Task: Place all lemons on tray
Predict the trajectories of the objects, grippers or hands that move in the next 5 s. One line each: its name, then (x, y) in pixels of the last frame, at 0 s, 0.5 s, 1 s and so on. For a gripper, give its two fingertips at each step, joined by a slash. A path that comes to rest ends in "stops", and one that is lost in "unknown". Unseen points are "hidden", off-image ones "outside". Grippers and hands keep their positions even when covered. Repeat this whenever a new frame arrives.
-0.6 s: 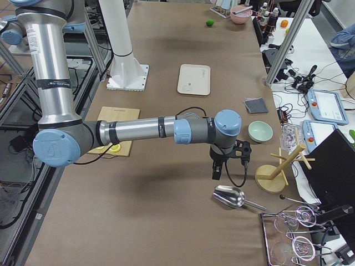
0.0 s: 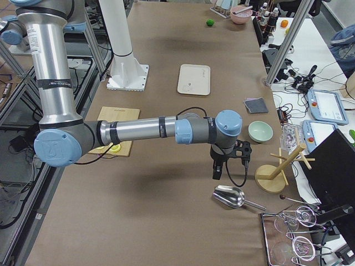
yellow lemon: hidden hidden (206, 124) (206, 124) (206, 124) (206, 124) (206, 124) (206, 119) (205, 104) (204, 90) (201, 87)
left gripper: (216, 180)/(217, 175) (218, 160)/(219, 156) (219, 140)/(221, 137) (217, 134)/(218, 130) (214, 130)/(214, 125) (211, 129)/(211, 123) (209, 130)/(209, 122) (207, 125)/(207, 117) (207, 110)/(207, 103) (206, 96)/(206, 88) (203, 92)/(203, 85)
right gripper: outside outside outside outside (211, 12)/(212, 11) (211, 14)/(212, 12) (212, 17)/(212, 15) (212, 20)/(212, 18) (211, 22)/(211, 20) stops

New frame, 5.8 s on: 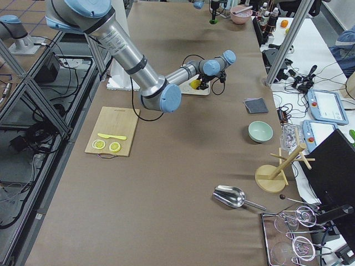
green lime: (213, 22) (215, 25) (218, 28) (215, 38) (208, 51) (201, 60) (197, 67) (196, 71) stops
left gripper: (198, 89)/(199, 82) (206, 96)/(205, 90) (215, 103)/(212, 99) (210, 114)/(208, 111) (201, 133)/(199, 129) (199, 153)/(199, 150) (199, 169)/(200, 166) (199, 179)/(200, 176) (200, 184)/(201, 180) (201, 184)/(202, 180) (203, 182)/(204, 178)
right gripper: (213, 23)/(214, 20) (215, 27)/(216, 23) (217, 30)/(218, 27) (215, 40)/(216, 36) (208, 53)/(209, 49) (201, 62)/(202, 59) (202, 62)/(203, 59) (213, 51)/(213, 48) (219, 35)/(219, 33) (220, 19)/(220, 17) outside

